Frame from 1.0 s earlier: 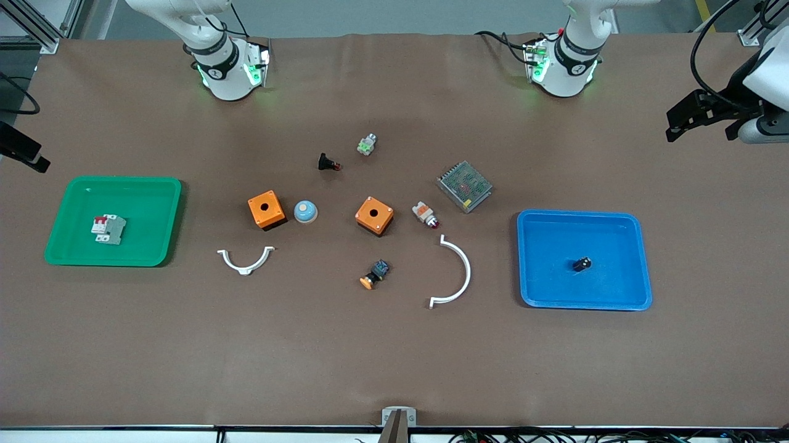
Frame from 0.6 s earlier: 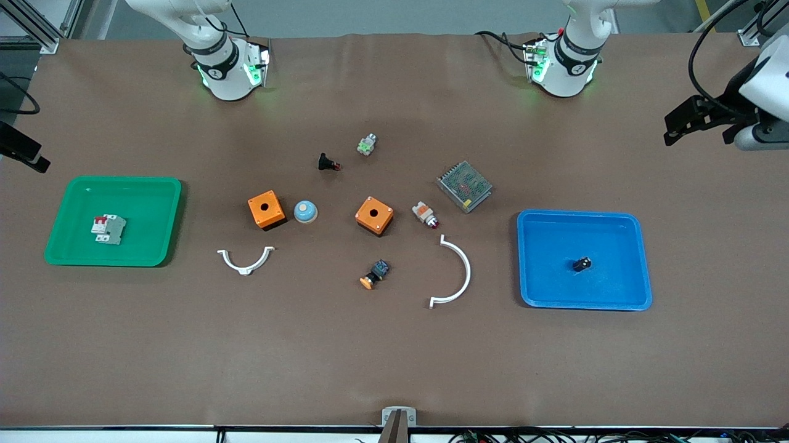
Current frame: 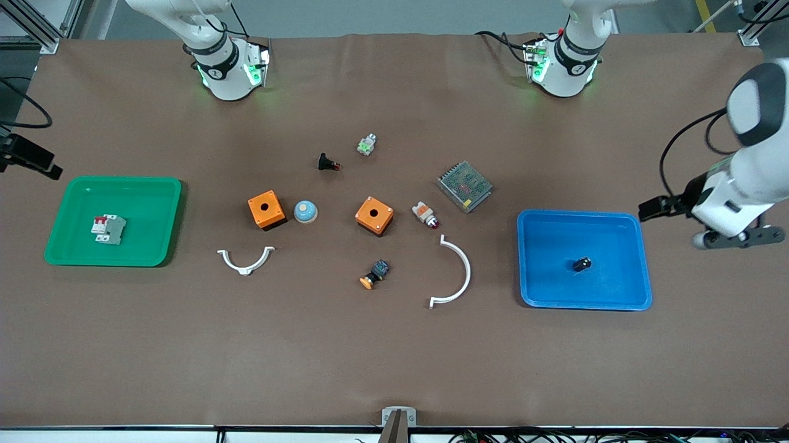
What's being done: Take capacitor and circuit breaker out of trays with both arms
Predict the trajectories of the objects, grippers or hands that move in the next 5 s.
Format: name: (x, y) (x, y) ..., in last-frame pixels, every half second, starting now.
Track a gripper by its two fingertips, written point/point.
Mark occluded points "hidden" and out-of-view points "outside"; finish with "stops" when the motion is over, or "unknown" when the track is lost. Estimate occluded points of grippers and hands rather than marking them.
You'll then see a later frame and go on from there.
white and red circuit breaker: (108, 229) (108, 229) (108, 229) (108, 229) (108, 229) (107, 227) (103, 223) (112, 209) (218, 224) (269, 246) (291, 251)
small black capacitor: (582, 263) (582, 263) (582, 263) (582, 263) (582, 263) (578, 267) (568, 273) (508, 263) hidden hidden hidden
robot's left gripper: (643, 216)/(686, 213) (598, 251)/(634, 248) (570, 260)/(602, 257) (570, 262)/(593, 260) (572, 264)/(592, 262) (577, 268)/(589, 266) (563, 275)/(576, 275) (490, 262)/(503, 261) (434, 264)/(446, 262) (427, 269)/(441, 266) (441, 280)/(475, 272)
robot's right gripper: (7, 167)/(58, 174) (14, 192)/(57, 199) (27, 225)/(64, 228) (65, 229)/(97, 232) (86, 222)/(112, 224) (97, 224)/(110, 225) (87, 217)/(100, 218) (95, 203)/(112, 203) (215, 216)/(232, 216) (263, 240)/(277, 239) (291, 248)/(304, 248)

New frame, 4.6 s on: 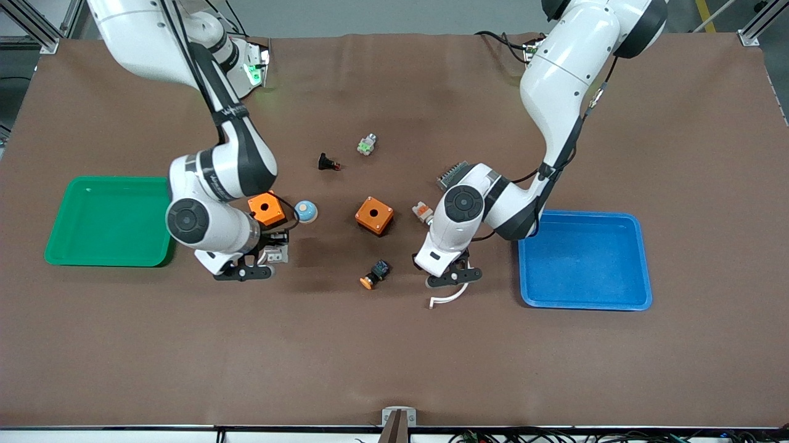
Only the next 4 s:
white and red circuit breaker: (275, 250) (294, 251) (313, 252) stops
robot's left gripper: (427, 270)/(442, 267) (450, 283)/(486, 274) (538, 271)/(581, 259) (623, 223)/(675, 215) (659, 165)/(713, 159) (668, 132)/(721, 130) (657, 131)/(710, 130) stops
robot's right gripper: (267, 243)/(282, 242) (294, 247)/(308, 248) (304, 246)/(318, 247) (282, 227)/(315, 230) (184, 149)/(224, 155) (95, 156)/(137, 159) (34, 170)/(81, 172) (28, 175)/(76, 177) (18, 174)/(68, 176)

